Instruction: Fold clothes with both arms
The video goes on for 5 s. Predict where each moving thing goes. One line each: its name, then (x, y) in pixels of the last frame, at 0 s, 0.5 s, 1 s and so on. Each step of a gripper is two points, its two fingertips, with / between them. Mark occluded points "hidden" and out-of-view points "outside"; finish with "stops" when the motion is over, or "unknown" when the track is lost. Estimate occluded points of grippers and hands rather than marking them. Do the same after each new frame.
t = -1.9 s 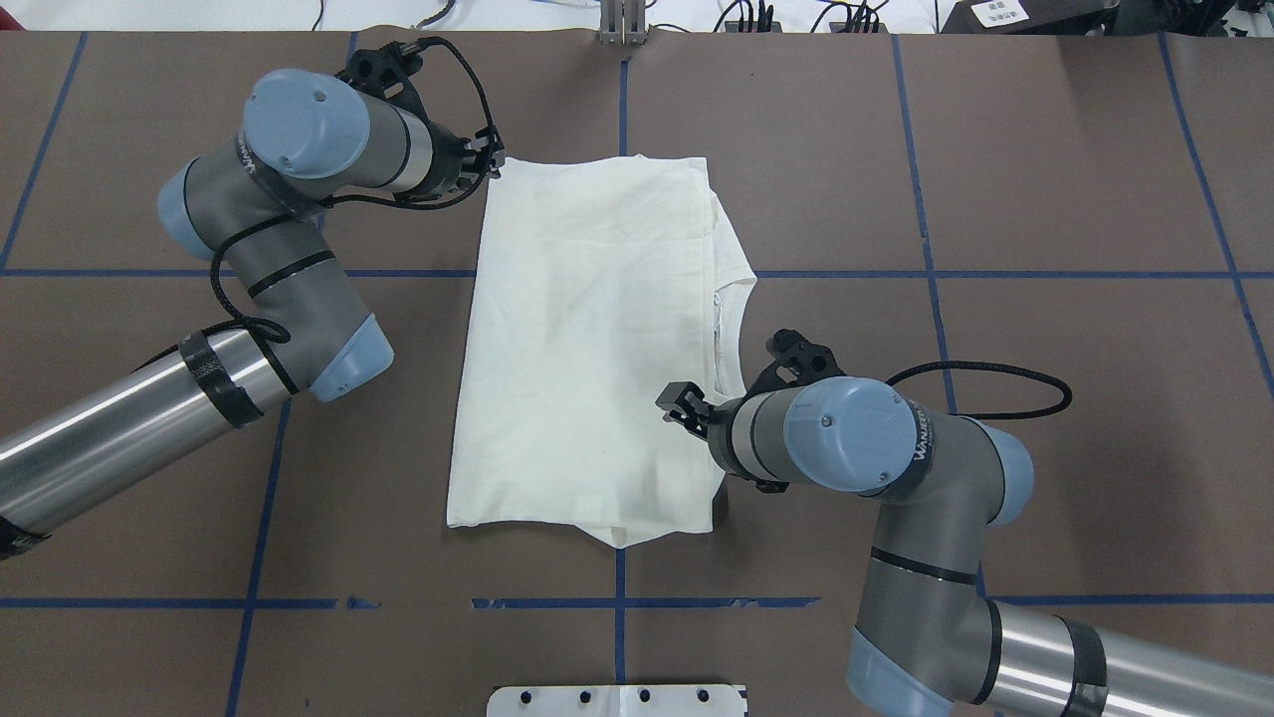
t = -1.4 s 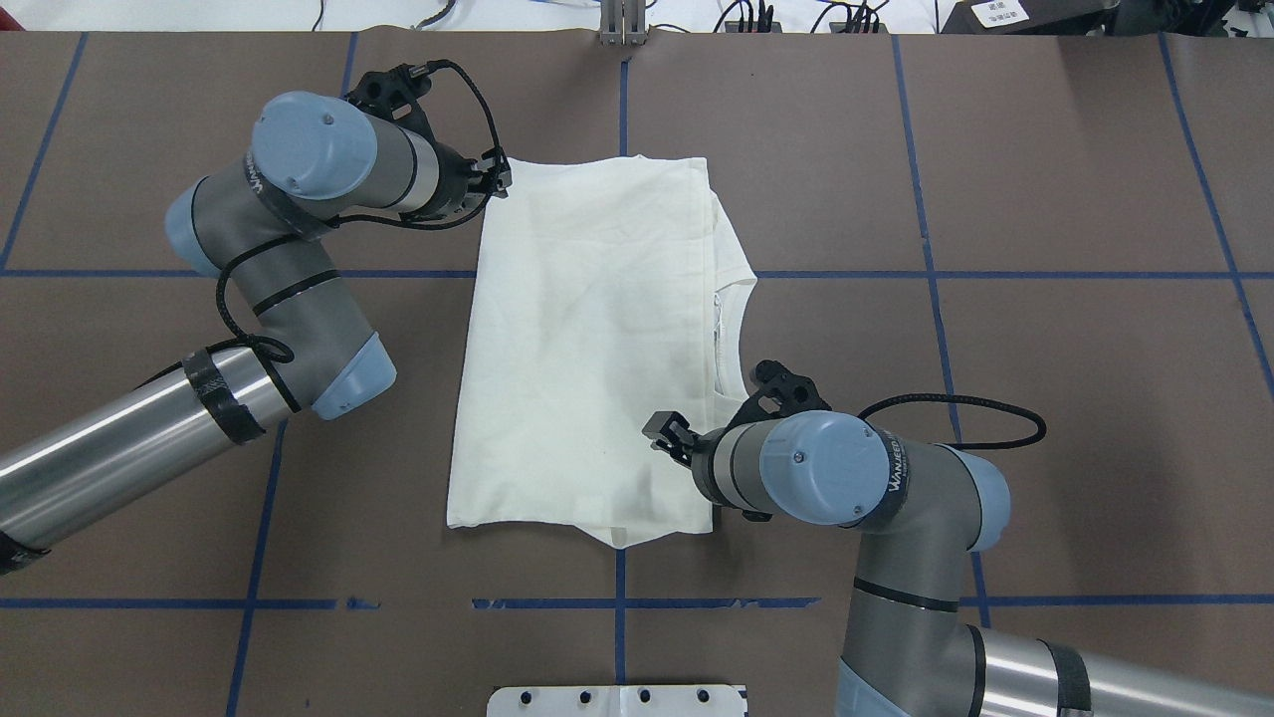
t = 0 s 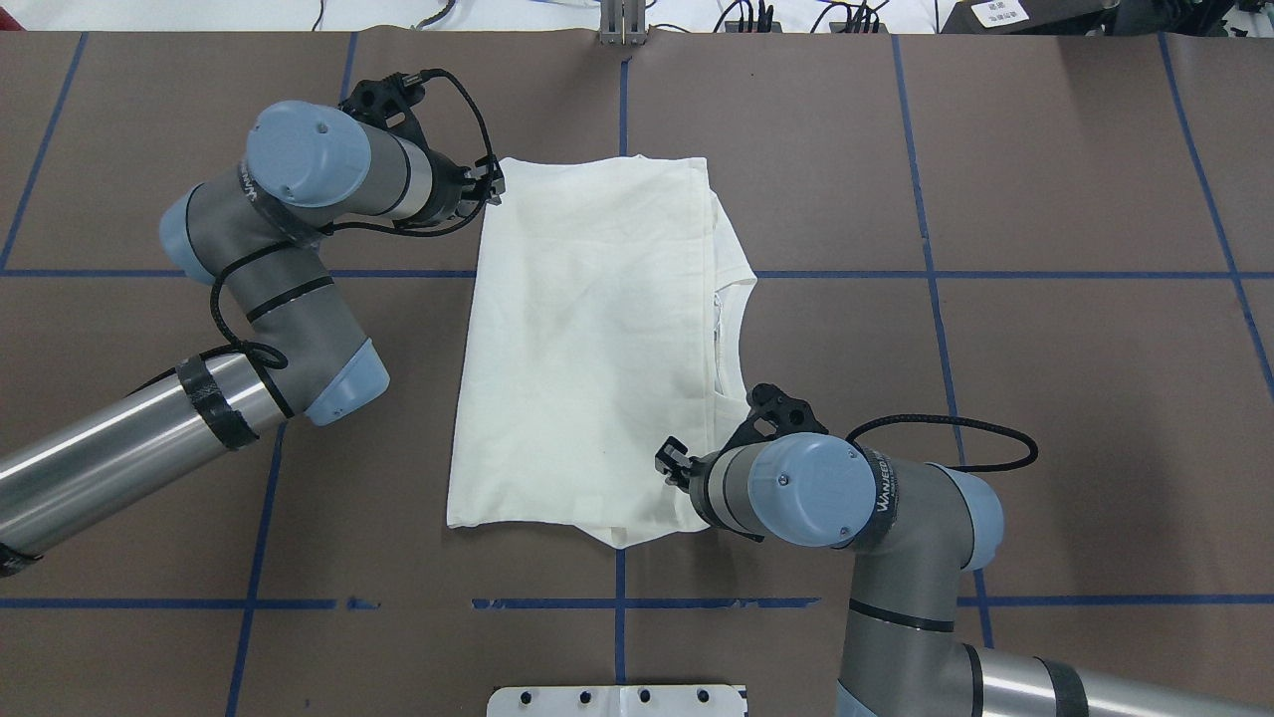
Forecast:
white T-shirt: (597, 347) (597, 347) (606, 353) (614, 359) (615, 361) (615, 361) (621, 366) (630, 371) (639, 364) (653, 372) (679, 421)
robot's left gripper: (470, 208)/(497, 196) (471, 212)/(498, 199) (477, 304)/(504, 288) (452, 451)/(487, 427) (454, 521)/(489, 498) (475, 534)/(494, 521) (505, 532)/(507, 531) (553, 522)/(554, 522) (568, 481)/(569, 480) (590, 473)/(591, 472) (558, 485)/(559, 484)
robot's right gripper: (672, 478)/(703, 503) (683, 482)/(687, 485) (693, 485)/(697, 488) (712, 492)/(716, 495) (712, 493)/(716, 496) (712, 493)/(715, 496) (716, 491)/(720, 494) (736, 498)/(740, 501) (740, 478)/(743, 481) (778, 459)/(782, 463) (817, 510)/(822, 514)

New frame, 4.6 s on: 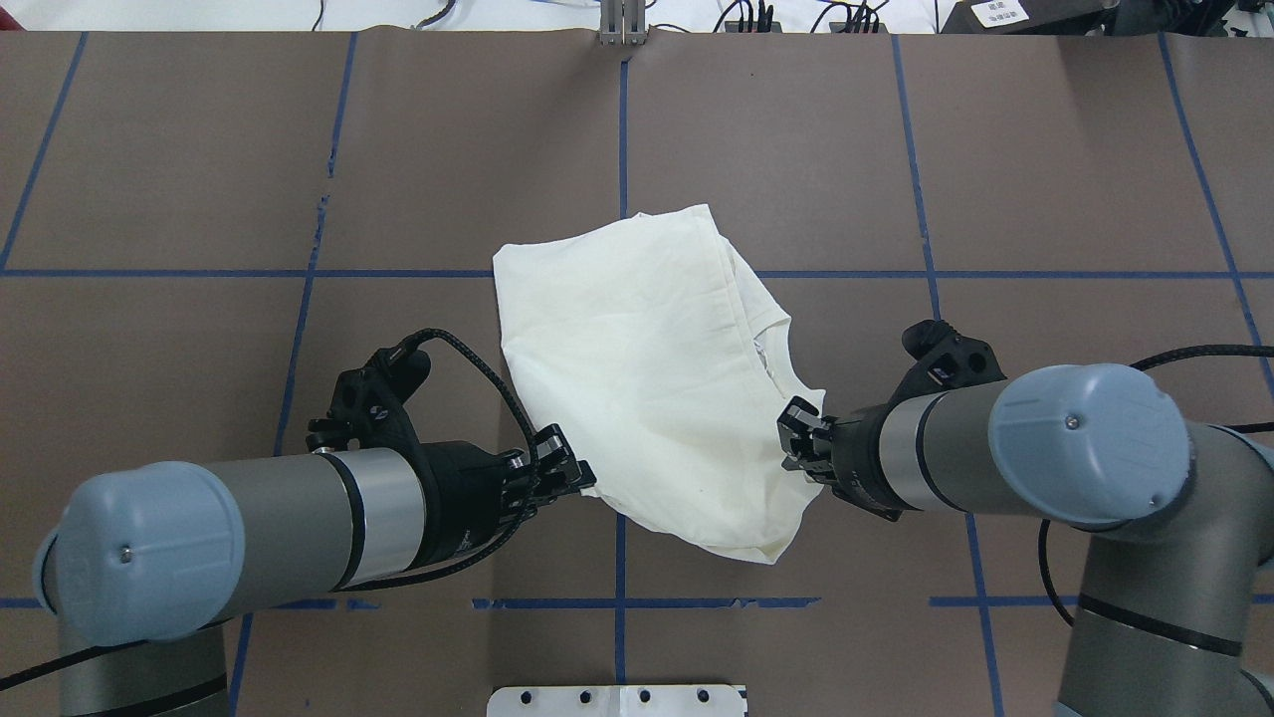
white T-shirt: (659, 378) (688, 438) (691, 431) (697, 397) (700, 384) (700, 370) (699, 356) (699, 344) stops
robot's left gripper: (587, 472)/(588, 471) (549, 492)/(550, 491) (546, 489)/(547, 488) (563, 392)/(564, 391) (564, 329)/(566, 329) (570, 280)/(571, 279) (549, 251)/(559, 246) (516, 266)/(527, 262) (413, 253)/(423, 251) (235, 219)/(246, 220) outside
robot's right gripper: (790, 463)/(794, 467) (820, 538)/(825, 542) (821, 530)/(826, 534) (798, 389)/(802, 393) (788, 330)/(792, 334) (778, 303)/(781, 306) (775, 296)/(778, 299) (786, 252)/(806, 268) (887, 176)/(948, 217) (1025, 175)/(1097, 203) (1213, 192)/outside

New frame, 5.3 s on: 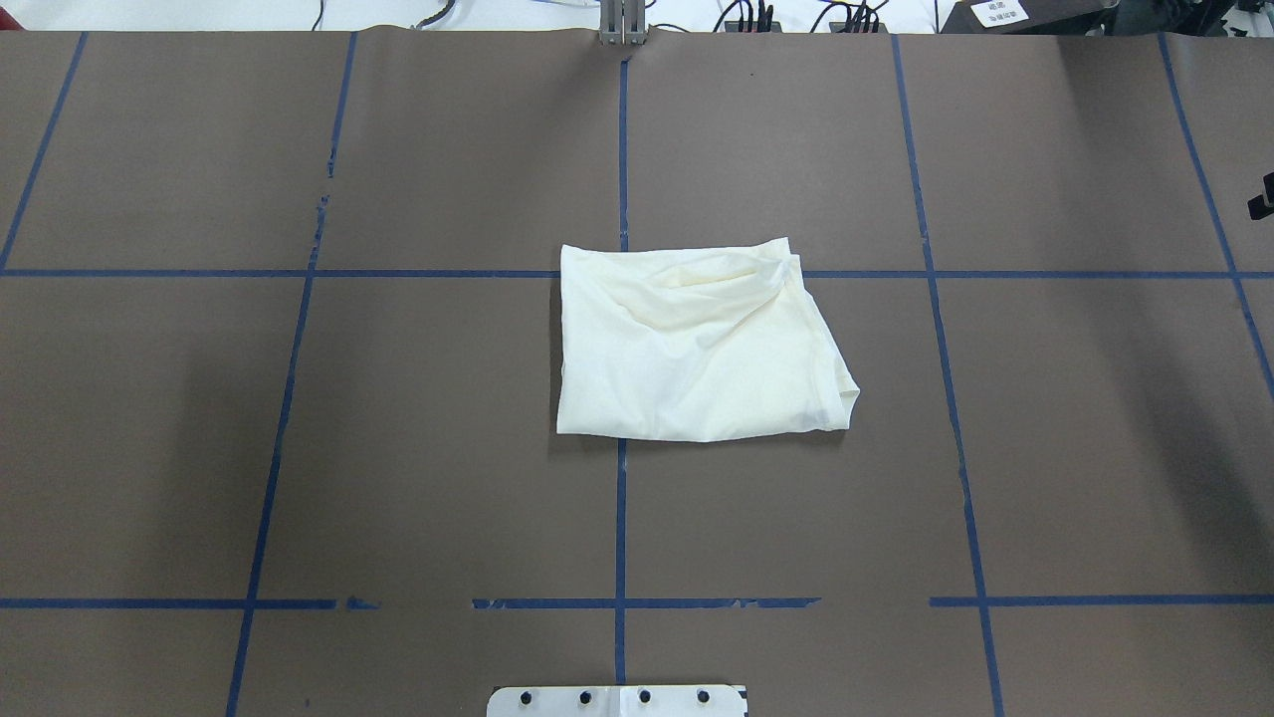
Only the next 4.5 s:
robot's right gripper: (1254, 212)/outside (1260, 218)/outside (1259, 224)/outside (1272, 246)/outside outside outside outside outside outside outside

